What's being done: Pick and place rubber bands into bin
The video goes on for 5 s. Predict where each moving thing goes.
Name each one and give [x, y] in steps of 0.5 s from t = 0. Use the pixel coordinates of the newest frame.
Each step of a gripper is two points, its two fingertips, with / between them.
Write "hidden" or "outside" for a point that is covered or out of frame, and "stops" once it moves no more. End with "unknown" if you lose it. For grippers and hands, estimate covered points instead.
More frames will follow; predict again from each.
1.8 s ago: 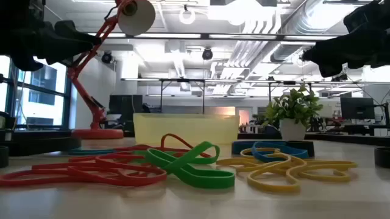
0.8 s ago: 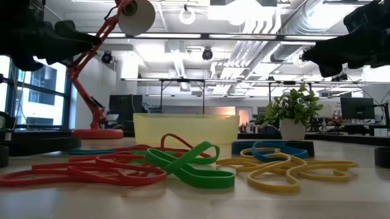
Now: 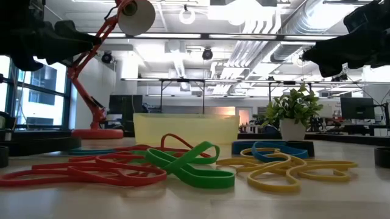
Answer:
robot's left gripper: [101, 41]/[92, 46] [101, 29]/[94, 16] [99, 23]/[88, 8] [98, 20]/outside [101, 46]/[91, 26] [96, 44]/[81, 21] [57, 44]/[30, 18] [42, 92]/[21, 86] [29, 137]/[11, 138] [30, 153]/[14, 157] [28, 153]/[27, 153]
robot's right gripper: [315, 47]/[304, 55] [315, 47]/[304, 55] [306, 20]/[300, 38] [310, 7]/[302, 26] outside/[307, 12] outside outside outside/[257, 9] outside/[261, 7] outside/[264, 6] outside/[264, 10]

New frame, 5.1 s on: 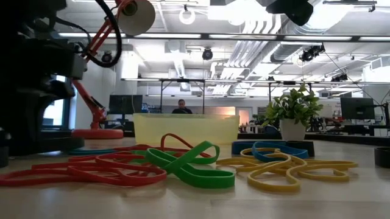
long black rubber band: [43, 146] [112, 100] [155, 91] [167, 110] [169, 130] stops
robot's left gripper: [34, 148]/[34, 148] [120, 71]/[120, 71] [165, 71]/[165, 71] [172, 103]/[172, 103] [172, 106]/[173, 108] [172, 100]/[173, 101] [157, 68]/[153, 67] [104, 41]/[94, 37] [105, 40]/[96, 37] [107, 41]/[99, 38] [107, 41]/[99, 38]
robot's right gripper: outside/[265, 10] outside/[264, 12] outside/[263, 14] [263, 0]/[263, 15] [263, 1]/[263, 15] [265, 6]/[265, 20] [292, 57]/[289, 69] outside outside outside outside

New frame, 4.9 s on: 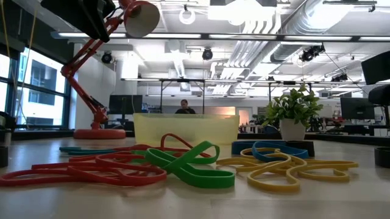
long black rubber band: [383, 157] [378, 157] [352, 122] [278, 78] [221, 75] [191, 92] [173, 107] [173, 119] [172, 130] stops
robot's left gripper: [107, 41]/[99, 38] [108, 41]/[100, 38] [109, 41]/[102, 39] [110, 41]/[103, 39] [114, 37]/[107, 35] [116, 37]/[110, 35] [118, 37]/[112, 35] [119, 37]/[113, 36] [114, 37]/[107, 35] [24, 41]/outside outside
robot's right gripper: outside outside [360, 103]/[360, 103] [249, 40]/[249, 40] [217, 55]/[217, 55] [188, 76]/[188, 76] [169, 92]/[169, 92] [168, 100]/[170, 101] [173, 83]/[177, 89] [217, 37]/[214, 47] [271, 10]/[263, 22]

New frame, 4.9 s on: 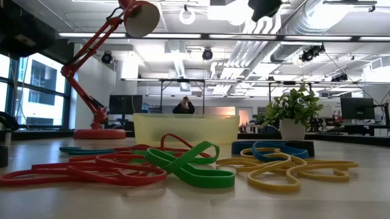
black rubber band: [3, 156] [3, 156] [3, 156] [17, 146] [54, 133] [101, 122] [149, 111] [159, 117] [160, 127] stops
robot's left gripper: outside outside outside outside [105, 88]/[105, 88] [159, 77]/[159, 77] [168, 91]/[168, 91] [174, 103]/[174, 105] [176, 90]/[174, 90] [146, 45]/[140, 43] [125, 39]/[118, 36]
robot's right gripper: [261, 10]/[254, 21] [286, 2]/[277, 15] [289, 6]/[280, 16] [286, 8]/[279, 17] [287, 8]/[282, 17] [273, 9]/[272, 16] [264, 5]/[264, 12] [263, 5]/[264, 12] [311, 56]/[304, 63] [329, 101]/[317, 107] [323, 126]/[310, 127]

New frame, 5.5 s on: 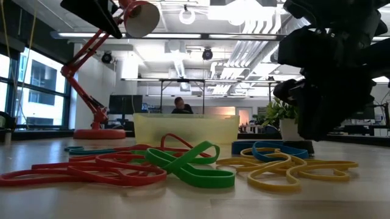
short black rubber band: [297, 148] [300, 146] [302, 144] [252, 74] [209, 67] [172, 102] [168, 107] [162, 128] stops
robot's left gripper: [121, 37]/[114, 34] [120, 37]/[114, 34] [120, 37]/[114, 34] [121, 37]/[114, 34] [129, 31]/[124, 27] [131, 30]/[127, 26] [131, 29]/[127, 26] [120, 43]/[112, 40] [115, 68]/[98, 65] [163, 82]/[153, 80] [225, 66]/[219, 64]
robot's right gripper: [314, 139]/[303, 139] [315, 149]/[305, 148] [305, 145]/[304, 145] [251, 58]/[251, 58] [197, 60]/[197, 60] [170, 101]/[170, 101] [166, 100]/[167, 101] [173, 75]/[175, 82] [225, 22]/[220, 34] [282, 7]/[278, 16] outside

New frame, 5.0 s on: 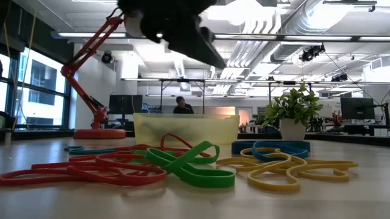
thin teal rubber band: [95, 151] [95, 151] [95, 151] [95, 151] [98, 149] [102, 146] [120, 132] [158, 99] [196, 66] [211, 77] [220, 100]
robot's left gripper: [225, 66]/[219, 64] [150, 100]/[133, 98] [134, 135]/[121, 134] [134, 149]/[121, 151] [127, 158]/[125, 159] [136, 147]/[136, 147] [151, 109]/[151, 109] [179, 45]/[179, 45] [196, 34]/[196, 34] [205, 58]/[205, 58] [220, 83]/[220, 83]
robot's right gripper: outside [318, 34]/[316, 40] [302, 35]/[301, 42] [295, 40]/[295, 45] [295, 40]/[295, 45] [294, 40]/[294, 45] [294, 40]/[294, 45] [293, 40]/[294, 45] [293, 40]/[293, 45] [289, 39]/[290, 44] [288, 38]/[289, 43]

